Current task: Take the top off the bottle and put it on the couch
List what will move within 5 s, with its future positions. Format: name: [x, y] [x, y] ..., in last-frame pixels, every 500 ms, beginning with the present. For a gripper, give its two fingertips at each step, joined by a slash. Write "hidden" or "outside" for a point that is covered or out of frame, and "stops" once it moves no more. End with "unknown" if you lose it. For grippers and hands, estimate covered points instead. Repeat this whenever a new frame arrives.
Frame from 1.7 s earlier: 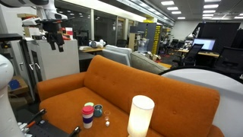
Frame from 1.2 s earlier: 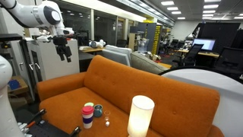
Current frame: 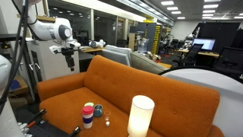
gripper: [73, 70]/[70, 67] [80, 75]/[77, 72] [80, 75]/[77, 71] [78, 79]/[76, 75] [84, 87]/[82, 82] [85, 89]/[83, 85] [85, 90]/[83, 86] [87, 99]/[85, 95] [88, 101]/[86, 97] [88, 102]/[86, 98] [87, 105]/[86, 100]

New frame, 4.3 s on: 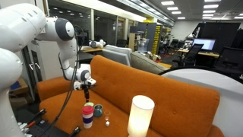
light green round lid: [89, 105] [89, 105] [89, 105] [89, 105] [89, 105] [89, 105] [90, 104] [91, 101] [94, 99] [100, 103] [101, 113]
gripper: [88, 101]/[86, 97] [87, 104]/[86, 99] [87, 106]/[86, 102] [88, 107]/[86, 103] [89, 108]/[87, 104] [89, 107]/[88, 104] [90, 107]/[88, 104] [90, 105]/[88, 102] [93, 101]/[92, 97] [98, 106]/[100, 100] [98, 116]/[104, 110]

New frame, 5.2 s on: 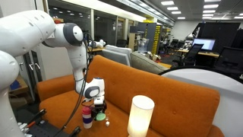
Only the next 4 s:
light green round lid: [101, 117] [99, 122] [97, 126] [98, 127] [99, 128] [100, 130] [101, 131] [103, 134] [103, 134]
gripper: [96, 120]/[103, 114] [91, 126]/[101, 122] [92, 128]/[102, 125] [92, 127]/[102, 126] [94, 128]/[104, 127] [94, 127]/[105, 127] [96, 130]/[106, 131] [98, 134]/[108, 135] [101, 128]/[111, 130]

